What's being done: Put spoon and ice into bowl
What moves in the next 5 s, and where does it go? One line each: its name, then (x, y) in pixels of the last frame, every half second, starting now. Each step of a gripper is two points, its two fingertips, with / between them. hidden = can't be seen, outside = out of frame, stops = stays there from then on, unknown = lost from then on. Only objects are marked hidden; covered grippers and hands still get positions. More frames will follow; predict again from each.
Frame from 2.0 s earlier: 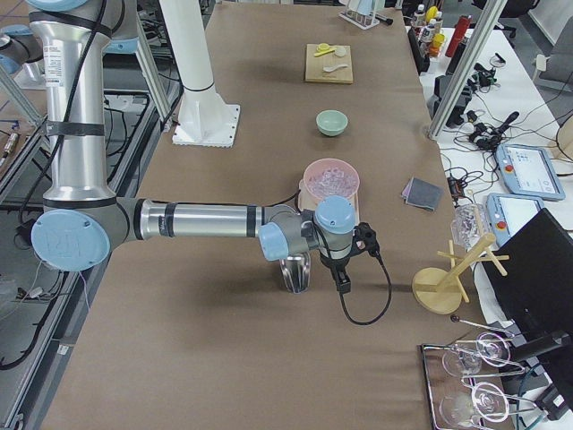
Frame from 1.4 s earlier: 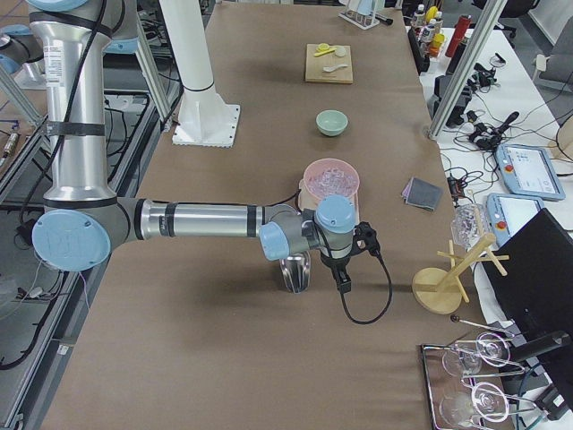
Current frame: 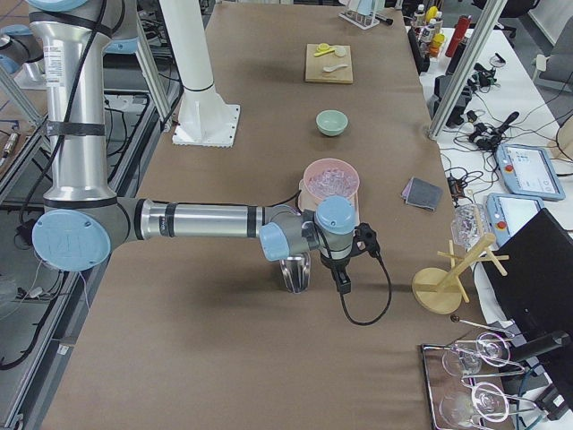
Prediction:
white spoon: (334, 68) (334, 68) (334, 68) (334, 68) (334, 68) (334, 68) (334, 68) (333, 67) (333, 76) (332, 88) (331, 101)
robot's left gripper: outside/(318, 5) outside/(320, 5) (329, 6)/(328, 13) (334, 27)/(336, 34) (335, 48)/(338, 57) (334, 59)/(336, 68) (332, 64)/(334, 71) (332, 67)/(333, 70) (334, 68)/(334, 69) (337, 81)/(337, 82) (336, 104)/(336, 105)
robot's right gripper: (330, 261)/(341, 288) (330, 261)/(342, 288) (334, 250)/(346, 277) (346, 219)/(354, 245) (348, 192)/(354, 217) (348, 178)/(353, 202) (348, 176)/(353, 200) (347, 177)/(352, 201) (346, 176)/(352, 200) (346, 170)/(353, 193) (343, 170)/(350, 192)

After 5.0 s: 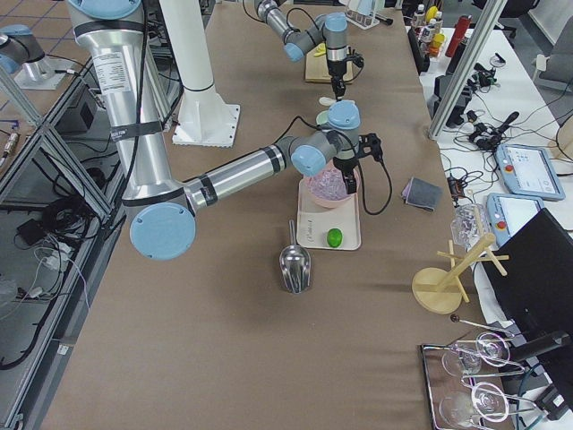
white spoon: (331, 101) (335, 109) (339, 117) stops
robot's left gripper: (336, 105)/(337, 105) (337, 107)/(339, 109) (333, 92)/(339, 99) (333, 77)/(337, 83) stops
robot's right gripper: (343, 170)/(350, 192) (342, 172)/(349, 193) (339, 171)/(346, 192) (331, 172)/(338, 190) (328, 177)/(334, 193) (329, 178)/(335, 194) (330, 180)/(336, 195) (330, 182)/(335, 196) (328, 182)/(333, 197) stops

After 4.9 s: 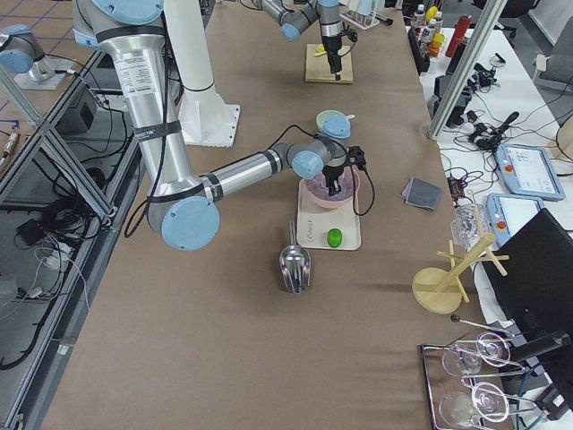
clear ice cube: (333, 193) (337, 185) (337, 169) (332, 135) hidden hidden hidden hidden (329, 126) stops
robot's left gripper: (331, 75)/(336, 82) (331, 75)/(336, 82) (331, 74)/(335, 80) (327, 64)/(330, 70) (329, 56)/(331, 63) (330, 56)/(331, 62) (335, 43)/(337, 50) (338, 10)/(336, 18) outside/(326, 7) outside/(319, 6) outside/(311, 5)
robot's right gripper: (328, 187)/(331, 195) (331, 182)/(333, 188) (338, 166)/(339, 172) (333, 127)/(333, 133) (329, 108)/(329, 114) (330, 102)/(330, 117) (344, 134)/(347, 152) (357, 187)/(364, 209) (341, 241)/(351, 268) (330, 261)/(341, 290) (324, 267)/(334, 296)

